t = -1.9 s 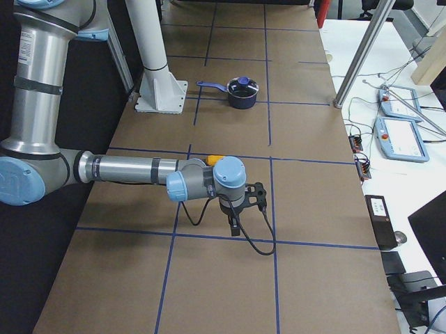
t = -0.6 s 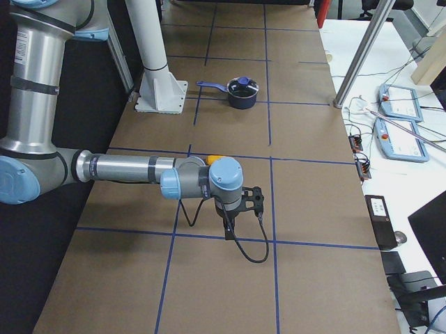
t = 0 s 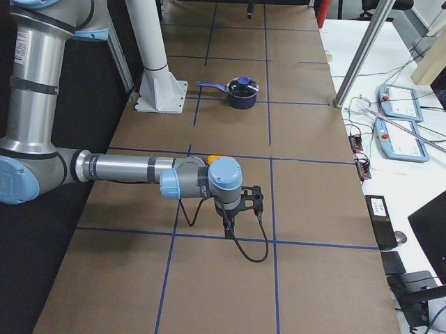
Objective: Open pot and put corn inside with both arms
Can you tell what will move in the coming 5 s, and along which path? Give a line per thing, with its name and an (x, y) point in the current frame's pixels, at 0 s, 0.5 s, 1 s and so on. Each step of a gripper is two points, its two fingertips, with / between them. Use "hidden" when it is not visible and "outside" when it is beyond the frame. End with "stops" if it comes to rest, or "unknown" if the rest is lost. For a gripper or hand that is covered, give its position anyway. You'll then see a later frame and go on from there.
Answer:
glass lid with blue knob: (243, 86) (243, 86) (243, 86) (243, 86) (243, 86) (243, 86) (243, 81) (242, 72) (242, 63) (241, 67) (240, 68)
left gripper: (229, 239)/(230, 229) (229, 237)/(230, 228) (228, 237)/(228, 227) (225, 237)/(226, 227) (225, 236)/(226, 226) (225, 236)/(225, 227) (225, 236)/(225, 227) (225, 236)/(225, 226) (225, 235)/(226, 225) (225, 233)/(226, 223) (224, 216)/(225, 208)
right gripper: (249, 19)/(249, 15) (239, 47)/(239, 43) (234, 70)/(234, 66) (237, 82)/(238, 77) (240, 85)/(241, 79) (241, 84)/(242, 79) (241, 80)/(242, 75) (241, 70)/(241, 66) (240, 61)/(240, 57) (239, 65)/(240, 61) (240, 56)/(240, 51)

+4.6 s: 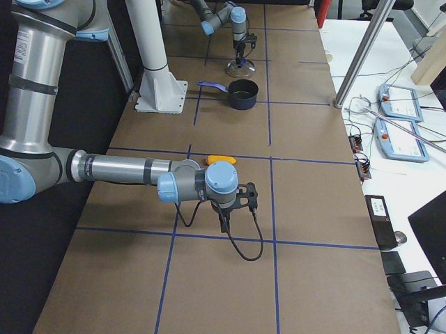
yellow corn cob: (221, 161) hidden hidden hidden (221, 160) (224, 154) (227, 142) (234, 105) (238, 88) (241, 92) (243, 93)
left gripper: (225, 232)/(226, 223) (224, 214)/(225, 205) (223, 195)/(225, 188) (221, 180)/(222, 172) (217, 169)/(219, 161) (219, 160)/(221, 153) (222, 145)/(223, 141) (229, 107)/(230, 102) (233, 88)/(234, 84) (235, 90)/(236, 84) (234, 115)/(236, 108)
right gripper: (239, 65)/(240, 61) (240, 54)/(240, 50) (241, 43)/(241, 38) (242, 35)/(242, 31) (243, 32)/(243, 28) (244, 29)/(244, 25) (246, 26)/(246, 22) (247, 22)/(247, 19) (247, 21)/(247, 18) (247, 22)/(247, 18) outside

